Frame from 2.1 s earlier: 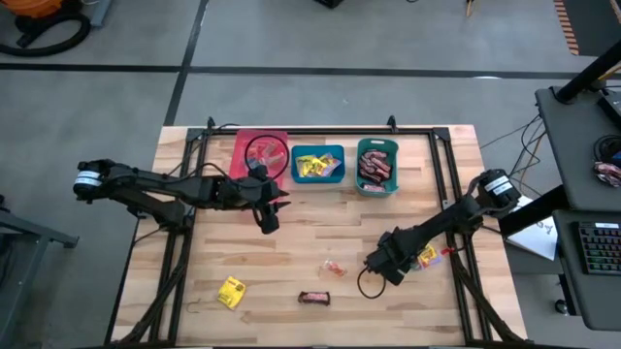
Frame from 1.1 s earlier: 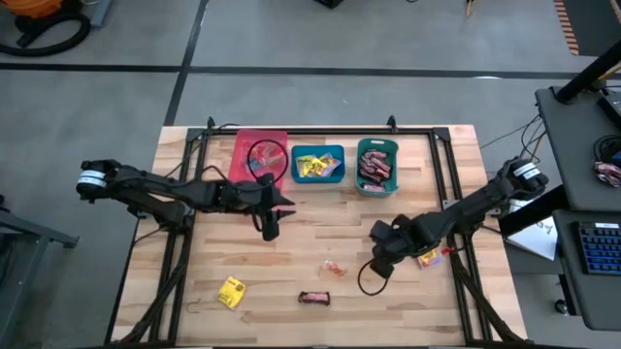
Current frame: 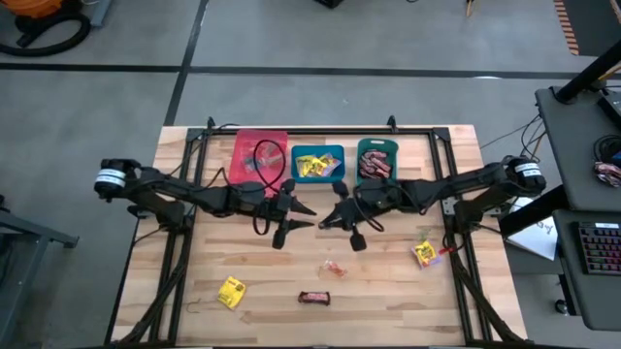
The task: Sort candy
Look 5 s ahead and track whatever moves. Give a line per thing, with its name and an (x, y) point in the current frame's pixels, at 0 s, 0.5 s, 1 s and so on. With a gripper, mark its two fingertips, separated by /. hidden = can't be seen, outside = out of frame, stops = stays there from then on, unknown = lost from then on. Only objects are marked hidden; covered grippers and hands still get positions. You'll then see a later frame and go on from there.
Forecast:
robot's left gripper: (315, 216)/(314, 224) (324, 217)/(323, 226) (320, 219)/(320, 219) (279, 174)/(279, 175) (249, 167)/(249, 167) (256, 180)/(256, 180) (262, 176)/(262, 176) (254, 185)/(255, 185) (262, 182)/(262, 182) (259, 188)/(260, 189) (257, 180)/(257, 182)
robot's right gripper: (320, 225)/(320, 225) (319, 222)/(319, 222) (323, 214)/(321, 206) (337, 169)/(340, 159) (347, 155)/(351, 146) (351, 156)/(354, 147) (353, 158)/(356, 149) (362, 144)/(366, 136) (364, 147)/(367, 139) stops

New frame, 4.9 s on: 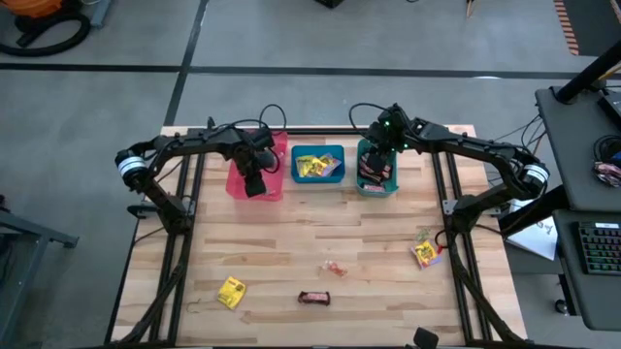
yellow and purple candy packet: (425, 254) (425, 254) (425, 254) (425, 254) (425, 254) (425, 254) (425, 254) (424, 254) (423, 253) (399, 247) (356, 207)
robot's left gripper: (257, 181)/(257, 183) (254, 178)/(256, 183) (276, 157)/(279, 163) (296, 171)/(297, 179) (300, 183)/(300, 191) (301, 182)/(301, 190) (298, 197)/(298, 204) (296, 208)/(296, 216) stops
robot's right gripper: (366, 150)/(369, 142) (372, 152)/(375, 144) (373, 176)/(374, 169) (389, 199)/(392, 193) (412, 225)/(415, 218) (419, 241)/(427, 234) (417, 255)/(428, 248) (415, 256)/(426, 249) (415, 254)/(420, 251) (405, 257)/(405, 257) (353, 218)/(353, 217)

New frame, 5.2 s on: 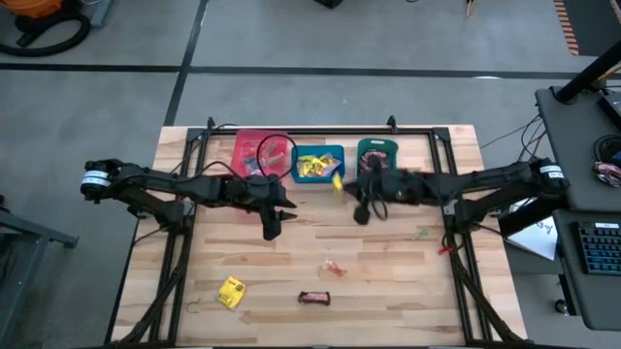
yellow and purple candy packet: (338, 182) (334, 159) (329, 156) (327, 161) stops
red clear-wrapped candy: (334, 268) (334, 268) (334, 268) (334, 268) (334, 268) (334, 268) (334, 268) (333, 267) (328, 261) (321, 253) hidden
robot's left gripper: (296, 208)/(297, 216) (297, 207)/(298, 215) (297, 207)/(298, 215) (302, 206)/(302, 214) (305, 210)/(304, 218) (322, 229)/(321, 238) (334, 254)/(329, 265) (337, 265)/(332, 275) (333, 263)/(332, 267) (325, 258)/(325, 259) (283, 193)/(283, 193)
robot's right gripper: (340, 187)/(340, 187) (335, 152)/(335, 152) (330, 158)/(332, 154) (339, 165)/(343, 158) (342, 206)/(344, 198) (353, 238)/(353, 229) (361, 255)/(360, 246) (361, 258)/(360, 248) (360, 256)/(360, 247) (359, 253)/(359, 244) (358, 236)/(360, 228)

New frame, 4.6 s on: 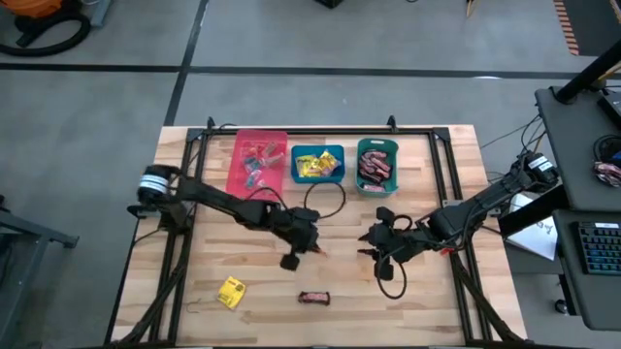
red clear-wrapped candy: (319, 251) hidden hidden hidden hidden hidden (246, 171) stops
robot's left gripper: (321, 253)/(321, 253) (276, 182)/(276, 182) (248, 158)/(248, 158) (246, 159)/(250, 162) (264, 177)/(268, 183) (285, 246)/(284, 255) (298, 275)/(297, 285) (306, 287)/(305, 298) (311, 293)/(309, 311) (308, 289)/(308, 302) (308, 295)/(308, 296)
robot's right gripper: (358, 250)/(359, 241) (358, 236)/(360, 228) (357, 234)/(360, 225) (356, 240)/(358, 231) (356, 245)/(358, 236) (357, 249)/(358, 240) (358, 268)/(357, 259) (344, 291)/(343, 282) (337, 309)/(335, 293) stops

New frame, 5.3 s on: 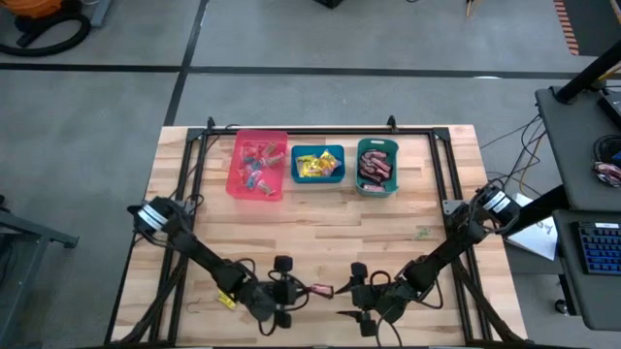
brown chocolate bar: (318, 290) (317, 272) (317, 257) (318, 256) (323, 242) (344, 182) (370, 160) (373, 159) (377, 156) (380, 153) (381, 151)
robot's left gripper: (311, 290)/(311, 290) (304, 267)/(304, 267) (308, 258)/(308, 258) (311, 256)/(311, 256) (310, 251)/(310, 256) (290, 226)/(292, 239) (285, 220)/(287, 232) (283, 220)/(286, 231) (275, 227)/(278, 238) (246, 267)/(251, 275) (225, 280)/(233, 286)
robot's right gripper: (337, 312)/(335, 295) (332, 287)/(333, 270) (319, 269)/(320, 253) (322, 261)/(323, 250) (323, 255)/(323, 251) (343, 196)/(344, 193) (380, 153)/(384, 152) (384, 155)/(390, 153) (379, 158)/(387, 154) (367, 170)/(375, 164) (366, 171)/(373, 165)

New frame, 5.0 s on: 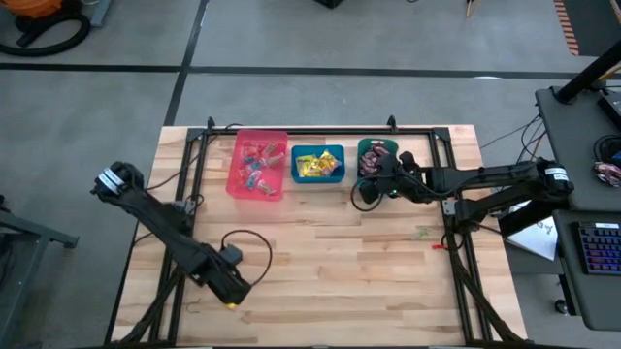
yellow candy packet: (231, 292) (231, 292) (235, 289) (248, 276) (270, 251) (292, 226) (300, 218) (299, 222) stops
robot's left gripper: (225, 280)/(233, 286) (224, 281)/(231, 288) (231, 285)/(231, 285) (249, 273)/(249, 273) (277, 226)/(277, 226) (297, 212)/(297, 212) (300, 212)/(300, 212) (291, 235)/(291, 235) (282, 230)/(282, 230) (271, 222)/(271, 222) (269, 220)/(269, 220)
robot's right gripper: (366, 171)/(373, 165) (365, 171)/(373, 166) (365, 171)/(373, 166) (359, 185)/(365, 177) (330, 226)/(330, 215) (311, 217)/(314, 207) (310, 214)/(313, 206) (311, 228)/(312, 220) (299, 238)/(300, 221) (295, 233)/(297, 222) (297, 228)/(297, 228)

